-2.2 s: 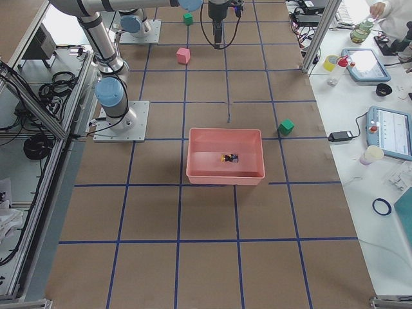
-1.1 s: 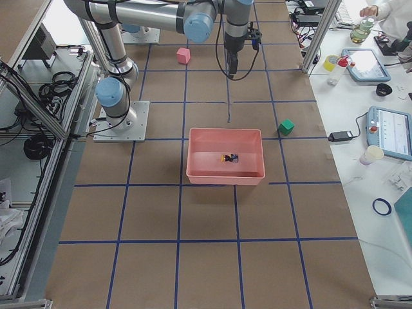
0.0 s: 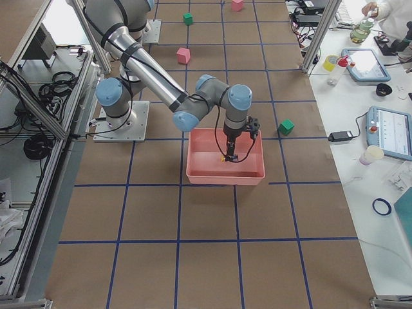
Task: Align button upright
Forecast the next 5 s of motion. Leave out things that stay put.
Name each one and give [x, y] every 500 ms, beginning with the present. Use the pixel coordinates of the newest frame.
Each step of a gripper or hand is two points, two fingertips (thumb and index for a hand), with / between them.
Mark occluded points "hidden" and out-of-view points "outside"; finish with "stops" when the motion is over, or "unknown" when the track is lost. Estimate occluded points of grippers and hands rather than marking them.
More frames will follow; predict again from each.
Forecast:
yellow-capped push button: [230, 158] [230, 158] [230, 158] [230, 158] [230, 158] [230, 158] [230, 158] [230, 157] [230, 157] [232, 152] [240, 117]
robot's right gripper: [230, 138]/[229, 155] [227, 140]/[226, 157] [229, 144]/[228, 160] [234, 150]/[233, 166] [236, 150]/[235, 166] [235, 150]/[234, 166] [234, 150]/[233, 166] [232, 150]/[232, 165] [230, 155]/[230, 162] [232, 151]/[232, 157] [244, 123]/[244, 129]

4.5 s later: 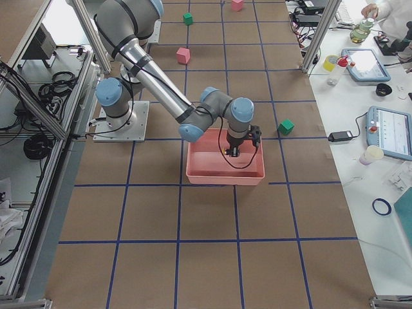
yellow-capped push button: [232, 152] [240, 114] [248, 79] [238, 65] [230, 53] [228, 57] [226, 61] [225, 64] stops
robot's right gripper: [232, 150]/[232, 156] [245, 121]/[245, 127] [248, 76]/[248, 81] [235, 50]/[235, 54] [230, 53]/[229, 58] [228, 59]/[228, 63] [225, 63]/[225, 67] [224, 63]/[224, 67] [223, 63]/[223, 67] [222, 65]/[223, 69] [223, 57]/[225, 68]

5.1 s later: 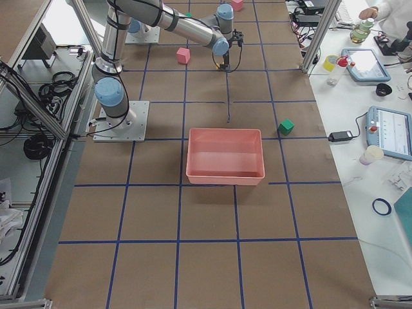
hand on the left: [364, 17]/[359, 17] [364, 14]/[359, 13] [368, 14]/[364, 13] [375, 15]/[372, 15] [378, 17]/[375, 17] [379, 20]/[376, 19] stops
robot's left gripper: outside outside outside outside/[223, 4] [214, 23]/[216, 33] [216, 41]/[219, 50] [215, 54]/[216, 64] [217, 59]/[217, 67] [217, 61]/[218, 69] [218, 65]/[219, 70] [220, 64]/[221, 68]
robot's right gripper: [224, 55]/[226, 66] [228, 44]/[229, 56] [220, 36]/[222, 49] [219, 36]/[221, 48] [221, 36]/[222, 48] [221, 38]/[222, 50] stops

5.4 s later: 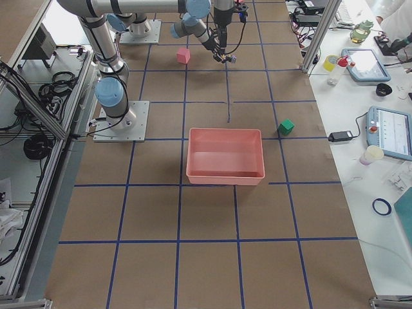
yellow-capped push button: [229, 59] [230, 54] [230, 50] [228, 57] [227, 61] [227, 64] stops
robot's left gripper: [224, 58]/[225, 63] [228, 48]/[229, 52] [224, 48]/[228, 51] [223, 55]/[229, 57] [221, 59]/[227, 61] [221, 60]/[230, 63] [224, 50]/[239, 53] [227, 22]/[241, 23] outside outside outside

